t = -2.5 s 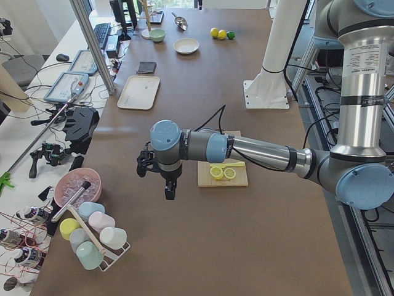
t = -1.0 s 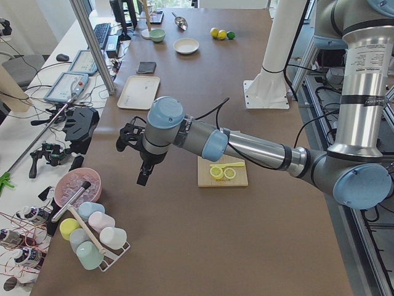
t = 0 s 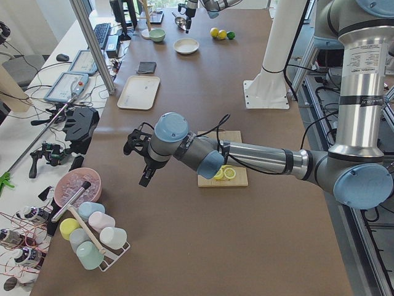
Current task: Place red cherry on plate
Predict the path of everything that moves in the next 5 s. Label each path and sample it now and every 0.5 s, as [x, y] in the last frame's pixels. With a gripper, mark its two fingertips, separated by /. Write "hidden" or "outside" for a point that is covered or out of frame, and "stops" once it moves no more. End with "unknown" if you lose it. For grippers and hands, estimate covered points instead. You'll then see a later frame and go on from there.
round cream plate: [186, 46] [185, 47] [185, 48] [184, 49] [184, 70] [188, 90] [190, 93] [191, 96] stops
robot's left gripper: [144, 182]/[154, 162] [144, 182]/[154, 162] [144, 181]/[154, 162] [146, 183]/[156, 163] [147, 185]/[157, 165] [147, 186]/[157, 166] [147, 184]/[157, 164] [161, 158]/[166, 139] [186, 142]/[189, 125] [204, 149]/[207, 135] [212, 148]/[214, 140]
robot's right gripper: [186, 37]/[186, 32] [188, 45]/[189, 41] [190, 44]/[190, 43] [186, 46]/[186, 45] [183, 65]/[183, 65] [192, 86]/[192, 85] [193, 87]/[195, 85] [183, 65]/[185, 60] [178, 37]/[179, 31] [181, 22]/[181, 16] [182, 21]/[182, 15]

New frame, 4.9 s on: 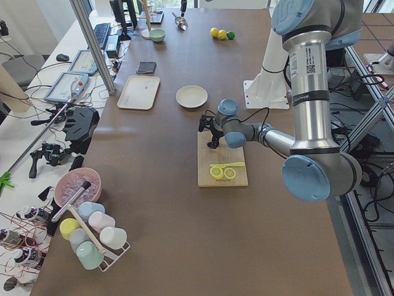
pair of dark red cherries: [213, 144] [213, 144] [213, 143] [211, 136] [202, 118] [194, 101] [192, 99] [192, 103] stops
robot's left gripper: [212, 149]/[214, 139] [215, 148]/[217, 140] [216, 146]/[217, 141] [215, 140]/[216, 137] [206, 121]/[207, 119] [196, 100]/[196, 99] [193, 98]/[194, 88] [184, 101]/[185, 88] [161, 107]/[166, 94] [143, 140]/[155, 125] [160, 201]/[168, 179]
robot's right gripper: [182, 21]/[182, 15] [182, 21]/[182, 15] [182, 21]/[182, 15] [182, 21]/[182, 15] [184, 21]/[183, 15] [184, 20]/[185, 14] [185, 20]/[185, 14] [189, 19]/[190, 13] [195, 14]/[196, 9] [200, 10]/[199, 5] [202, 10]/[201, 4]

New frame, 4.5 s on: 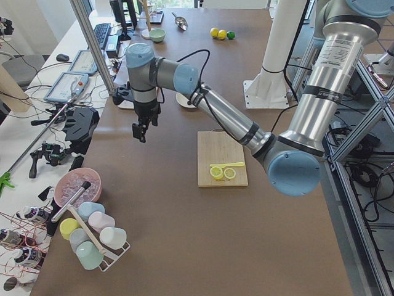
robot's left gripper: [144, 143]/[155, 128] [161, 203]/[169, 182] [171, 218]/[177, 195] [175, 221]/[178, 197] [180, 225]/[181, 201] [181, 223]/[181, 199] [179, 221]/[180, 197] stops

